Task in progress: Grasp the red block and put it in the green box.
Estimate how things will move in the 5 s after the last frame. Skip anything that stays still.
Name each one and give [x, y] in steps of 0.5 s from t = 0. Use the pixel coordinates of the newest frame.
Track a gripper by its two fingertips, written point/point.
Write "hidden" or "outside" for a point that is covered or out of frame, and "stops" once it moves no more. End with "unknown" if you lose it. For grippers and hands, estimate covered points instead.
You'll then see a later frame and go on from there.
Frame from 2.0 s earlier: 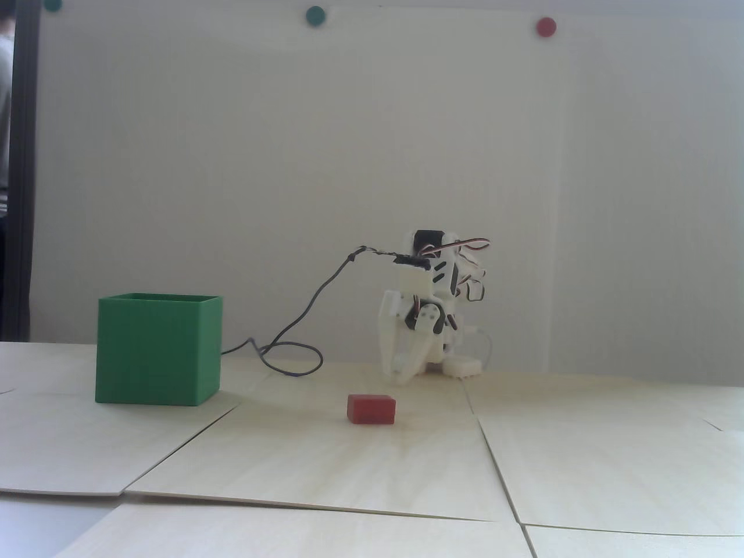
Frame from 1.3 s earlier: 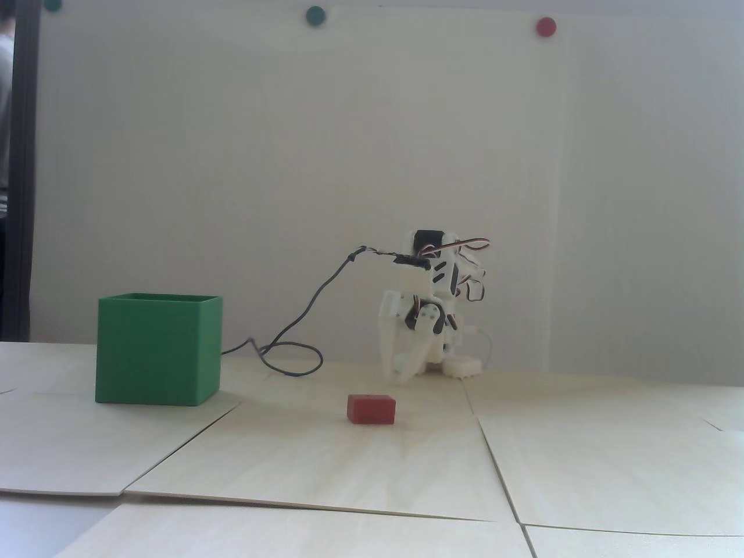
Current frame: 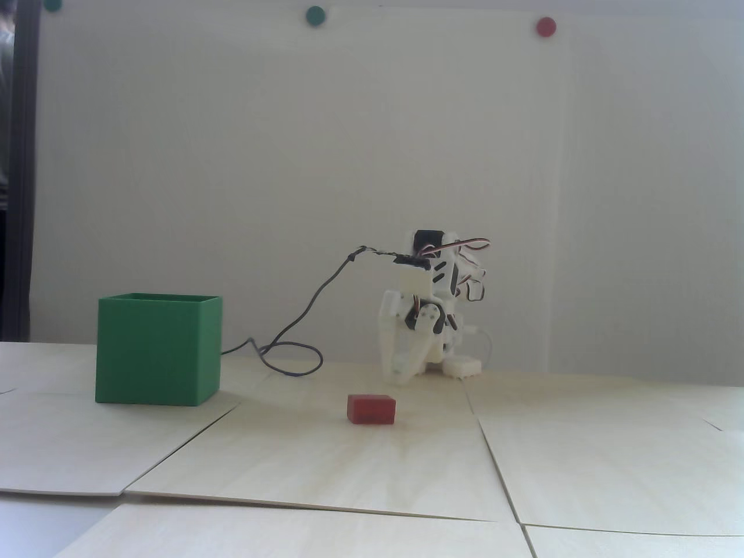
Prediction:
gripper: [404, 378]/[405, 378] [404, 378]/[405, 378] [404, 378]/[405, 378] [404, 378]/[405, 378] [404, 378]/[405, 378] [418, 358]/[421, 358] [428, 310]/[444, 310] [425, 342]/[443, 343] [423, 364]/[442, 366] [414, 365]/[434, 367] [413, 378]/[432, 379]

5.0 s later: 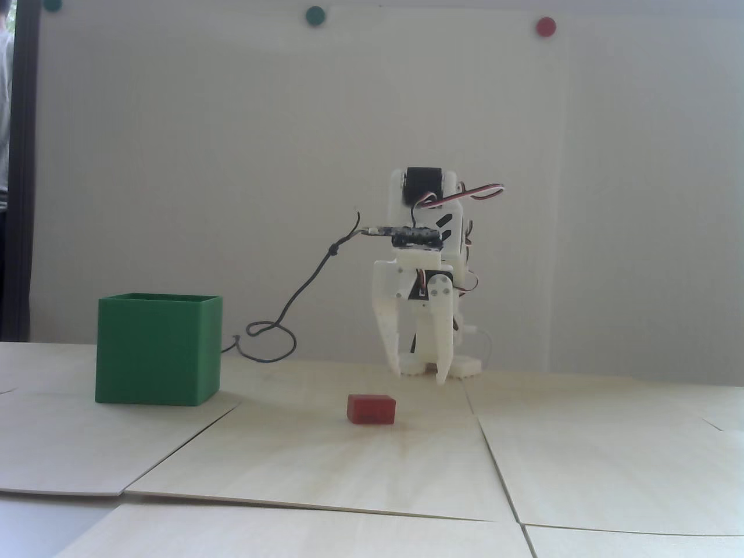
gripper: [413, 378]/[432, 379] [413, 369]/[432, 371] [390, 376]/[410, 377] [383, 388]/[402, 389] [373, 387]/[392, 389] [373, 387]/[392, 389] [371, 387]/[390, 389] [369, 377]/[388, 379] [369, 374]/[388, 377] [378, 374]/[398, 376] [376, 372]/[396, 374]

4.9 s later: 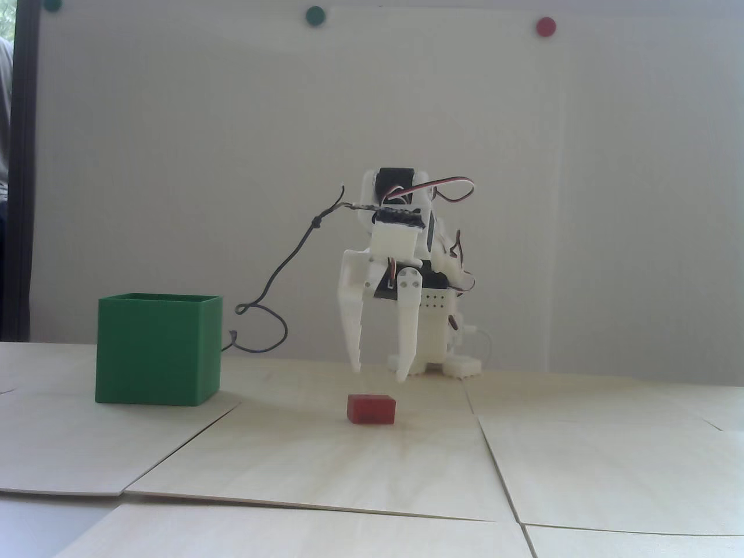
gripper: [376, 372]/[396, 374] [376, 372]/[396, 374] [375, 388]/[395, 391] [374, 391]/[395, 393] [374, 391]/[395, 394] [375, 392]/[409, 396] [383, 392]/[418, 397] [374, 392]/[409, 396] [367, 392]/[402, 397] [359, 391]/[393, 396] [358, 413]/[392, 417]

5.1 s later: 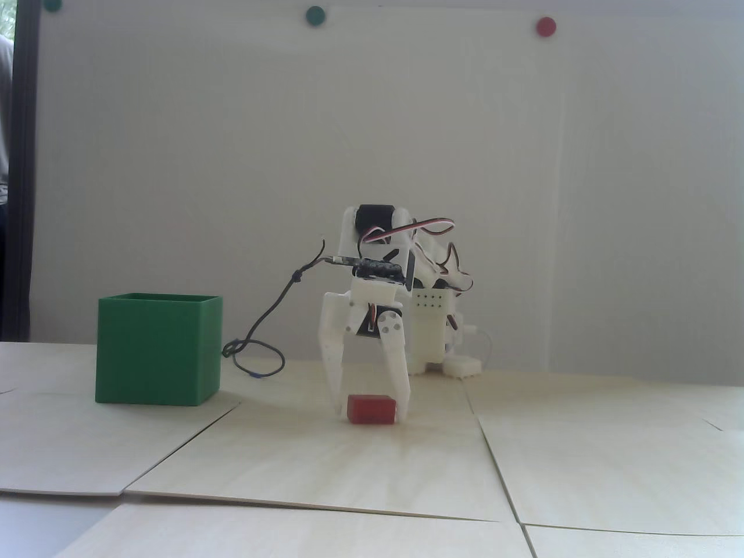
red block: [371, 409] [375, 409] [366, 375] [279, 275] [246, 244] [226, 231] [207, 217] [224, 232] [211, 238] [197, 255] [181, 266]
gripper: [357, 415]/[392, 419] [360, 416]/[381, 418] [349, 371]/[371, 374] [265, 282]/[282, 284] [226, 197]/[238, 198] [196, 204]/[204, 205] [197, 215]/[204, 215] [218, 221]/[227, 220] [199, 237]/[207, 236] [181, 260]/[189, 260] [168, 273]/[176, 272]

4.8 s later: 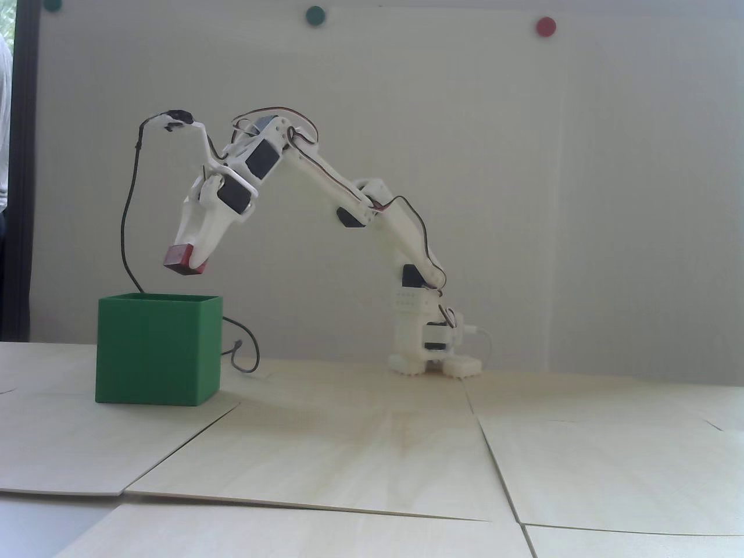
red block: [185, 259] [176, 276] hidden hidden hidden hidden hidden hidden hidden hidden hidden
gripper: [173, 259]/[181, 259] [165, 275]/[172, 274] [161, 274]/[168, 274] [221, 183]/[230, 179] [360, 255]/[360, 255] [425, 349]/[425, 349] [426, 378]/[426, 378] stops

